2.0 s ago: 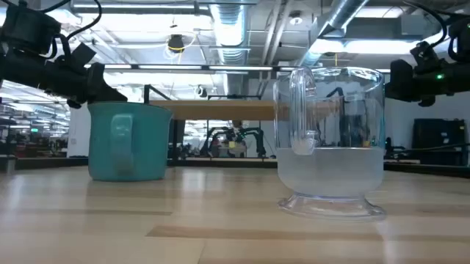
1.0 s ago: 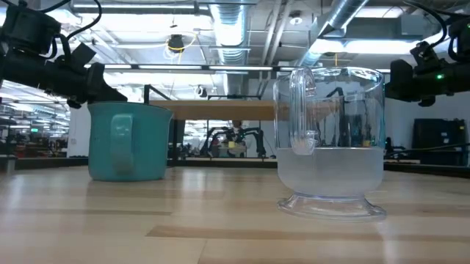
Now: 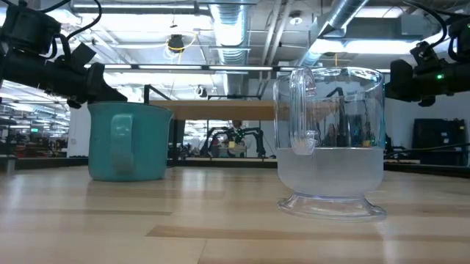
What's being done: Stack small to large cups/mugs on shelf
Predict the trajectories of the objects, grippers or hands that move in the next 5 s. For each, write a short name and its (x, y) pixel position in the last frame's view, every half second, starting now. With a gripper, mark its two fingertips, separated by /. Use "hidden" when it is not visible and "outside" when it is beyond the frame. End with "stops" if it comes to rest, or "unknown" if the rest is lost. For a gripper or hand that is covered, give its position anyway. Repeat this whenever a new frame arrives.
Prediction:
robot's right gripper: (372, 93)/(373, 93) (372, 93)/(373, 93) (372, 93)/(373, 93) (372, 93)/(373, 93) (372, 93)/(373, 93) (372, 93)/(373, 93) (372, 93)/(373, 93) (372, 39)/(372, 40) (369, 0)/(369, 2) outside outside

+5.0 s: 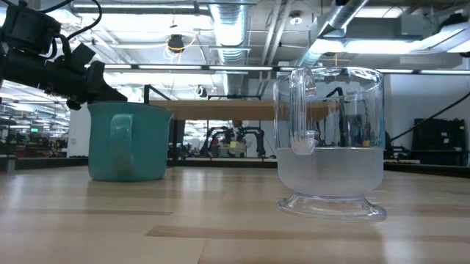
robot's left gripper: (126, 101)/(126, 101) (126, 101)/(126, 101) (126, 101)/(126, 101) (126, 101)/(126, 101) (126, 101)/(126, 101) (126, 71)/(126, 71) (129, 24)/(128, 16) (147, 38)/(145, 29) (151, 18)/(148, 11) (161, 57)/(160, 52) (156, 91)/(153, 89)
robot's right gripper: outside (290, 7)/(290, 10) (270, 22)/(270, 24) (278, 7)/(278, 13) (276, 9)/(276, 18) (280, 19)/(280, 27) (299, 38)/(299, 44) (311, 34)/(311, 41) (309, 43)/(310, 48) stops

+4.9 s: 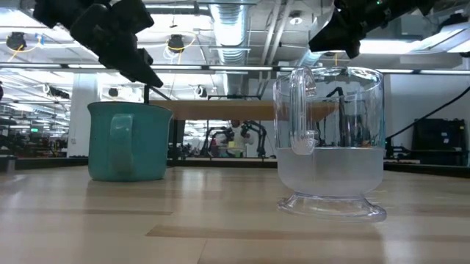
robot's left gripper: (160, 86)/(157, 84) (155, 100)/(153, 99) (159, 94)/(156, 93) (158, 95)/(156, 93) (159, 96)/(153, 92) (155, 96)/(149, 87) (125, 109)/(120, 100) (111, 115)/(113, 108) (115, 112)/(116, 106) (135, 87)/(135, 81) (103, 123)/(105, 120)

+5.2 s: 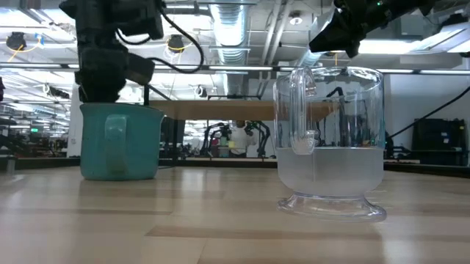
dark teal mug: (120, 141) (120, 133) (138, 108) (170, 74) (191, 63) (195, 81) (197, 81) stops
robot's left gripper: (104, 133)/(106, 130) (108, 137)/(108, 136) (147, 93)/(147, 93) (176, 48)/(176, 47) (190, 66)/(190, 65) (188, 83)/(188, 82) (189, 83)/(189, 83) (191, 83)/(192, 82) stops
robot's right gripper: (309, 45)/(310, 50) (310, 46)/(311, 51) (310, 46)/(311, 51) (310, 46)/(311, 51) (313, 51)/(313, 56) (313, 52)/(313, 56) stops

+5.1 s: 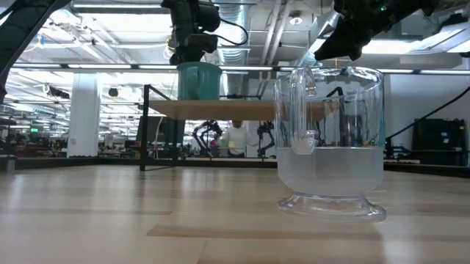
robot's left gripper: (190, 84)/(193, 82) (191, 61)/(193, 59) (179, 18)/(182, 13) (171, 24)/(173, 19) (149, 33)/(149, 24) (147, 50)/(147, 41) (147, 49)/(146, 40) (147, 49)/(146, 41) (146, 50)/(146, 41) (143, 50)/(141, 40) (129, 63)/(127, 54)
robot's right gripper: (314, 55)/(315, 59) (314, 55)/(315, 59) (316, 53)/(315, 58) (316, 52)/(315, 57) (326, 61)/(325, 67) (341, 79)/(342, 84) (338, 85)/(339, 86) (340, 82)/(341, 84) (336, 100)/(337, 101) (326, 49)/(325, 53) (399, 16)/(397, 22)

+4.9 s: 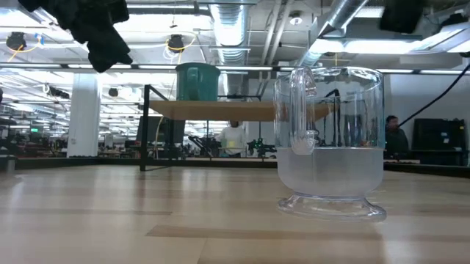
light blue cup: hidden hidden hidden hidden hidden hidden hidden (469, 100) (437, 70) (350, 48) (295, 56)
robot's left gripper: (130, 62)/(128, 53) (129, 63)/(126, 55) (130, 64)/(127, 56) (119, 72)/(118, 64) stops
robot's right gripper: (395, 20)/(393, 26) (410, 6)/(409, 13) outside/(426, 18) outside/(442, 35) outside outside outside outside (432, 64)/(431, 64) (337, 51)/(337, 51) (284, 56)/(284, 56)

